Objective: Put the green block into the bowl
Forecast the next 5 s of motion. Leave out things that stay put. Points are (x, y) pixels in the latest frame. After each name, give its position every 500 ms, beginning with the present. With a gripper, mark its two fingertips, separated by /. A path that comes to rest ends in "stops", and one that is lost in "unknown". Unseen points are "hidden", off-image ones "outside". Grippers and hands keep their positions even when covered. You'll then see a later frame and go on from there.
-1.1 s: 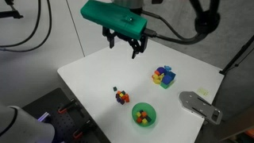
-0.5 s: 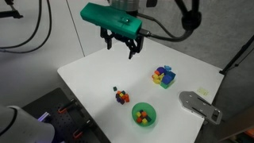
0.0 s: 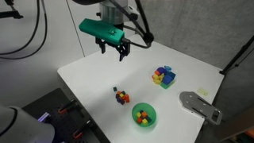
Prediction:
gripper: (120, 61)/(104, 54) (114, 67)/(102, 60) (113, 77)/(103, 70) (113, 80)/(103, 73) (114, 84)/(106, 78) (117, 86)/(109, 81) (119, 88)/(111, 83) (118, 91)/(110, 86) (118, 90)/(110, 85) (118, 86)/(110, 80) (117, 88)/(109, 82)

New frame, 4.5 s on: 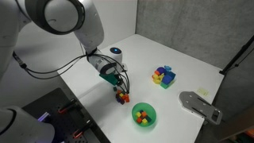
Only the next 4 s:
small dark green block: (115, 89) hidden hidden hidden hidden hidden hidden hidden (142, 112)
gripper: (118, 86)/(110, 80) (117, 88)/(109, 82) (117, 90)/(110, 85) (115, 88)/(112, 87) (119, 85)/(117, 83) (131, 88)/(128, 86) (141, 108)/(138, 104) (142, 111)/(133, 101) (129, 95)/(119, 85)

